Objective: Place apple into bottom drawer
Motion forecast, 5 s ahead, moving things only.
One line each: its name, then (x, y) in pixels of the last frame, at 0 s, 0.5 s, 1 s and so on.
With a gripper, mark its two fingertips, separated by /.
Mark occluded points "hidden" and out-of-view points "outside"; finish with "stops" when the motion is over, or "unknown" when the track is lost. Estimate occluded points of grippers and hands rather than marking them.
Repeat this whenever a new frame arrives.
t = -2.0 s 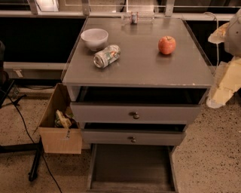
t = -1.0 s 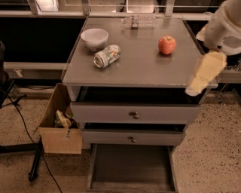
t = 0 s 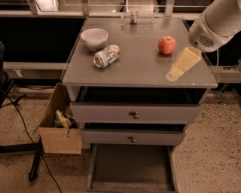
robot gripper: (169, 78)/(191, 33) (171, 75)/(191, 33) (167, 67)/(187, 29) (162, 59)/(181, 27) (159, 59)/(178, 27) (151, 58)/(172, 28) (143, 55)/(165, 29) (143, 56)/(165, 30) (149, 54)/(169, 31) (154, 53)/(173, 31) (155, 52)/(173, 31)

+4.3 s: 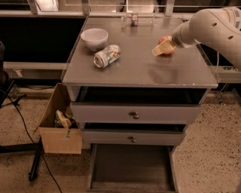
red apple: (167, 45) (167, 45) (167, 45) (167, 45) (167, 45) (167, 45) (167, 45) (167, 44) (169, 42) (171, 43) (172, 44)
robot gripper: (154, 53)/(173, 31) (154, 52)/(173, 31) (155, 51)/(173, 31) (156, 51)/(172, 32) (157, 50)/(169, 35) (158, 49)/(166, 38) (158, 49)/(163, 40) (158, 49)/(163, 39) (160, 47)/(165, 37) (163, 49)/(167, 38) (165, 50)/(170, 38)

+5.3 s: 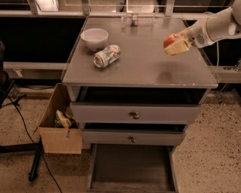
red apple: (174, 44) (184, 47) (194, 55) (201, 63) (201, 68) (195, 93) (188, 112) (181, 128) (177, 134) (172, 136) (167, 138)
robot gripper: (166, 51)/(171, 38) (177, 56)/(182, 40) (188, 65)/(191, 46) (195, 75)/(196, 53) (194, 80)/(196, 58) (189, 106)/(191, 81) (183, 125)/(184, 100) (176, 140)/(177, 116) (171, 145)/(172, 123) (167, 148)/(168, 125) (163, 150)/(163, 128)

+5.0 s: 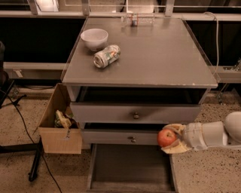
red apple: (167, 138) (162, 146) (160, 148) (159, 148) (157, 149) (155, 152) (154, 156) (153, 159) (152, 162) (151, 164) (149, 164)
robot gripper: (163, 150)/(163, 128) (158, 156)/(159, 136) (156, 158)/(157, 138) (155, 158)/(156, 138) (154, 158)/(155, 139) (152, 161)/(153, 143) (150, 164)/(151, 147) (149, 167)/(150, 150) (148, 171)/(149, 154) (148, 173)/(148, 156) (146, 173)/(146, 156)

